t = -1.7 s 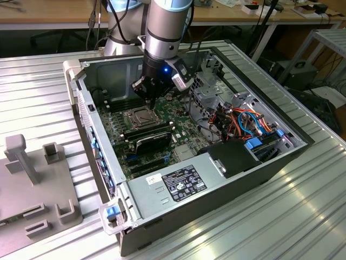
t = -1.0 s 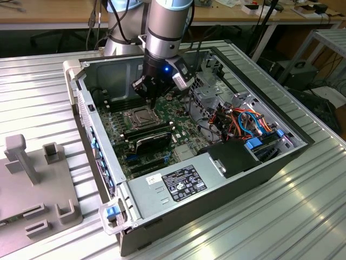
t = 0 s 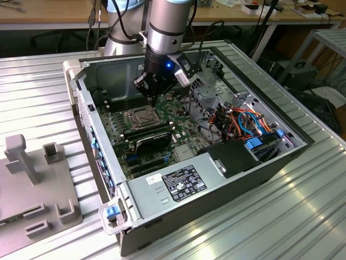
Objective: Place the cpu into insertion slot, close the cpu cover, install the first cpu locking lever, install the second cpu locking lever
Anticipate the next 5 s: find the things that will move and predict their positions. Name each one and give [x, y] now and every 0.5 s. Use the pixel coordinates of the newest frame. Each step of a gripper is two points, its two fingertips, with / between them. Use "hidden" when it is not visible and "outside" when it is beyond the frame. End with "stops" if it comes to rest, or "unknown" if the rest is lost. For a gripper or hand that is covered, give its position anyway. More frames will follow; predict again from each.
gripper: [153, 104]/[153, 104] [155, 107]/[155, 107] [156, 110]/[156, 110] [157, 111]/[157, 111] [157, 111]/[157, 111] [157, 111]/[157, 111] [157, 111]/[157, 111] [158, 109]/[157, 109] [158, 110]/[158, 111] [157, 111]/[157, 111] [156, 112]/[156, 112]

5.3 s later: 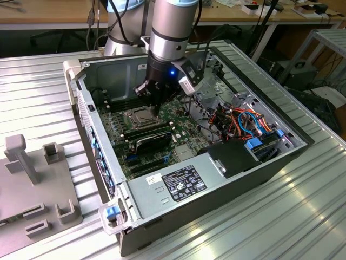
thin metal CPU locking lever: [154, 115] [152, 116] [151, 117] [149, 118] [149, 118] [149, 118] [148, 119] [148, 120] stops
gripper: [155, 113]/[155, 113] [153, 114]/[153, 114] [151, 115]/[151, 115] [149, 116]/[149, 116] [149, 116]/[149, 116] [148, 116]/[148, 116] [147, 117]/[146, 117] [145, 117]/[145, 117] [142, 119]/[142, 119] stops

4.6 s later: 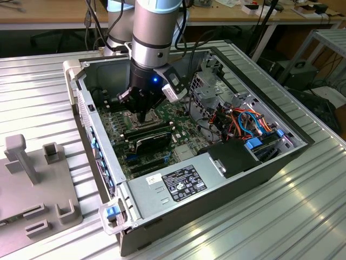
gripper: [142, 119]/[142, 119] [141, 119]/[141, 119] [141, 120]/[141, 120] [140, 122]/[140, 122] [139, 124]/[139, 124] stops

